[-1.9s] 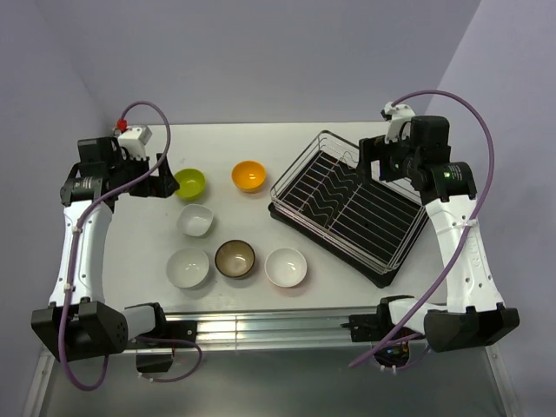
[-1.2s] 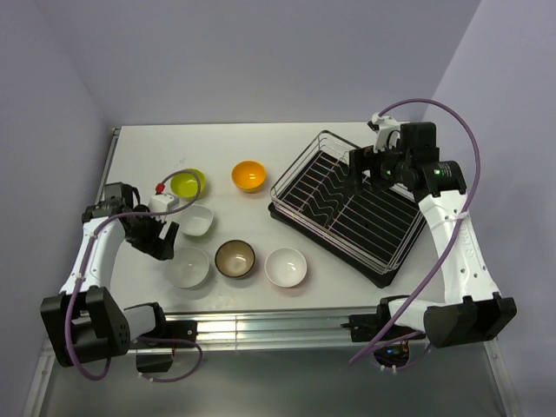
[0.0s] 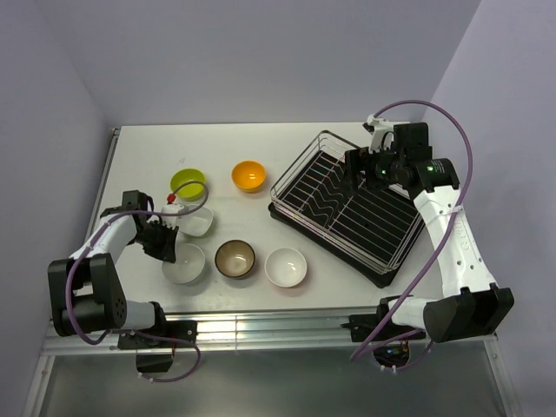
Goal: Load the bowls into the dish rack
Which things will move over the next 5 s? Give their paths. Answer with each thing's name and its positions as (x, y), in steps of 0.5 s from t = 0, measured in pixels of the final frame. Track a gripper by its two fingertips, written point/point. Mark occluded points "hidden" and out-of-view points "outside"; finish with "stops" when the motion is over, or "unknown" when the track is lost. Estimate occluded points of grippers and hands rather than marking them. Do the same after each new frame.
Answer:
round white bowl: (183, 263) (188, 228) (208, 163) (234, 162) (240, 166) (246, 164) (262, 159) (278, 157) (303, 150) (320, 140) (320, 143)
robot's left gripper: (174, 260)/(174, 260) (167, 221)/(167, 221) (183, 148)/(184, 148) (220, 164)/(220, 164) (229, 169)/(230, 169) (230, 165)/(231, 165) (244, 159)/(245, 159) (259, 155)/(259, 155) (260, 124)/(291, 129) (283, 128)/(306, 129) (303, 145)/(320, 140)
robot's right gripper: (340, 186)/(366, 179) (339, 184)/(365, 177) (336, 171)/(354, 162) (296, 194)/(303, 171) (269, 193)/(273, 167) (274, 161)/(290, 144) (271, 157)/(287, 148) (292, 150)/(292, 150) (313, 151)/(315, 150) (327, 136)/(328, 136) (322, 140)/(323, 140)

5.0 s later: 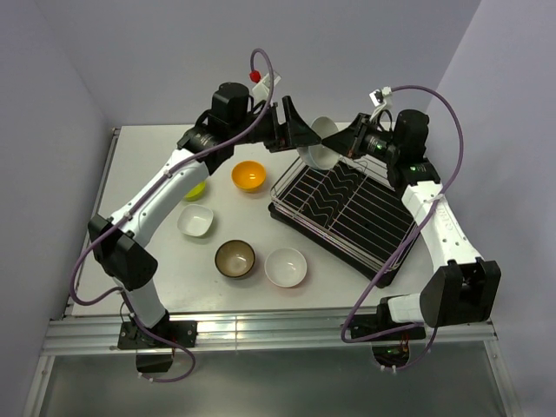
round white bowl: (320, 143) (320, 144) (321, 144) (326, 143) (325, 144) (321, 145) (316, 145) (318, 153) (324, 160) (328, 164) (328, 164)
robot's left gripper: (304, 145)/(321, 140) (309, 147)/(326, 140) (311, 148)/(326, 143) (313, 146)/(329, 141) (312, 142)/(329, 138) (308, 148)/(325, 144) (305, 142)/(324, 141) (312, 144)/(333, 151) (316, 145)/(333, 154) (322, 148)/(323, 148) (323, 148)/(324, 149)
robot's right gripper: (323, 139)/(323, 139) (325, 138)/(325, 138) (325, 140)/(326, 140) (323, 140)/(331, 140) (333, 140)/(346, 143) (340, 145)/(354, 148) (353, 148)/(365, 153) (359, 152)/(370, 157) (368, 168)/(370, 169) (367, 179)/(367, 179) (364, 184)/(364, 184)

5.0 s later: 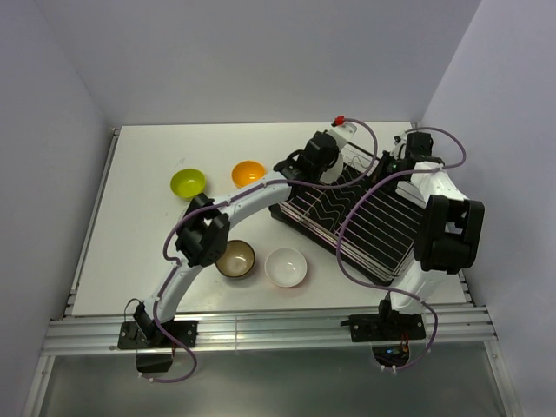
robot's left gripper: (323, 148)/(324, 149) (329, 155)/(334, 158) (340, 156)/(345, 158) (360, 181)/(364, 183) (347, 175)/(358, 181) (309, 129)/(326, 132) (288, 150)/(308, 152) (288, 151)/(304, 153) (287, 171)/(299, 173) stops
robot's right gripper: (364, 184)/(364, 184) (363, 184)/(363, 184) (363, 184)/(363, 184) (363, 183)/(363, 183) (363, 178)/(363, 178) (341, 140)/(349, 143) (311, 151)/(319, 156) (318, 150)/(326, 156) (319, 159)/(328, 165) (316, 160)/(316, 161) (321, 156)/(321, 156)

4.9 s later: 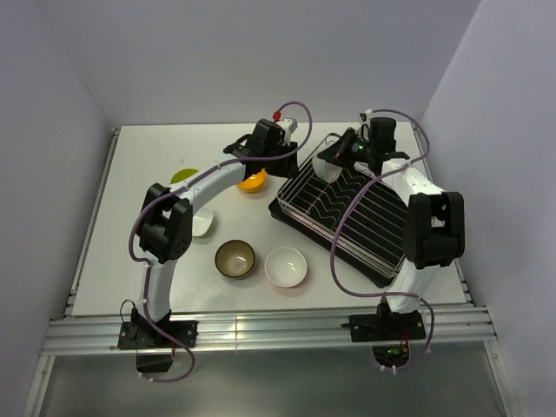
round white bowl: (328, 164) (331, 163) (334, 162) (336, 161) (340, 163) (341, 163) (341, 164) (342, 165) (343, 165) (345, 168) (344, 170)
robot's left gripper: (288, 172)/(299, 174) (288, 172)/(298, 174) (288, 174)/(299, 176) (288, 175)/(299, 176) (290, 177)/(301, 179) (301, 179)/(302, 179) stops
robot's right gripper: (319, 156)/(319, 156) (324, 152)/(324, 152) (329, 156)/(329, 156) (336, 158)/(336, 159) (341, 164)/(342, 165) (342, 163)/(343, 165) (339, 161)/(339, 163) (341, 164)/(341, 165) (343, 167)/(344, 169) (346, 180)/(349, 186) (346, 172)/(354, 185)

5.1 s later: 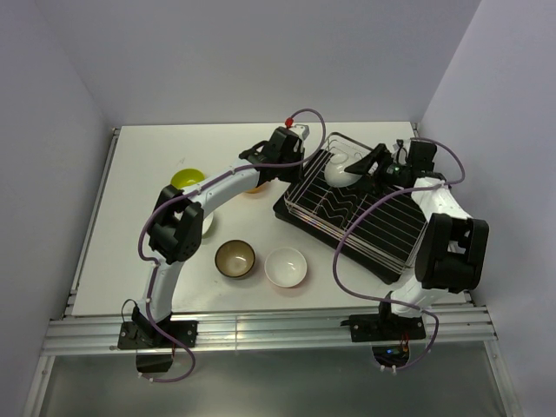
brown bowl: (235, 259) (235, 259) (235, 259) (235, 259) (235, 259) (235, 259) (235, 259) (243, 245) (284, 180) (324, 165) (341, 162)
robot's left gripper: (301, 178)/(302, 178) (286, 175)/(301, 177) (281, 153)/(305, 155) (204, 161)/(223, 162) (172, 185)/(190, 184) (173, 189)/(192, 188) (174, 197)/(192, 194) (172, 189)/(192, 185) (216, 124)/(236, 130) (293, 143)/(309, 148) (318, 158)/(333, 155)
robot's right gripper: (347, 171)/(357, 186) (366, 183)/(381, 198) (368, 166)/(387, 176) (313, 184)/(332, 178) (251, 238)/(266, 224) (245, 250)/(258, 238) (247, 256)/(252, 251) (248, 249)/(249, 248) (291, 165)/(293, 165) (343, 167)/(344, 168) (352, 166)/(353, 166)

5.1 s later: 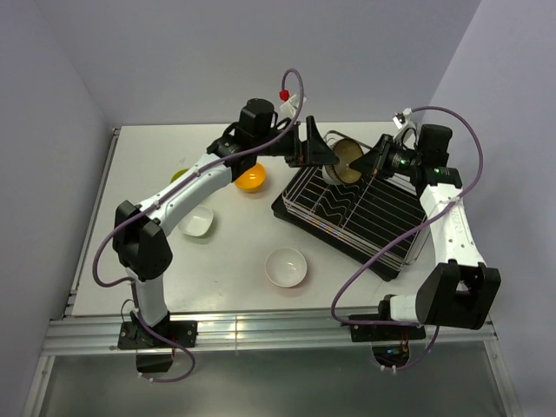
brown bowl: (346, 161) (346, 160) (343, 162) (341, 165) (337, 167) (330, 169) (323, 166) (321, 170) hidden hidden hidden
robot's left gripper: (322, 164)/(338, 160) (330, 172)/(345, 165) (330, 173)/(347, 167) (331, 172)/(344, 169) (330, 174)/(343, 171) (317, 175)/(333, 173) (307, 170)/(326, 172) (309, 171)/(328, 180) (307, 174)/(326, 186) (308, 186)/(324, 201) (311, 188)/(327, 203)
robot's right gripper: (351, 164)/(352, 164) (350, 162)/(351, 162) (347, 163)/(348, 164) (345, 167)/(346, 168) (343, 169)/(347, 171) (340, 173)/(351, 176) (357, 172)/(366, 176) (360, 174)/(370, 178) (369, 175)/(378, 180) (369, 177)/(378, 183) (369, 179)/(378, 184)

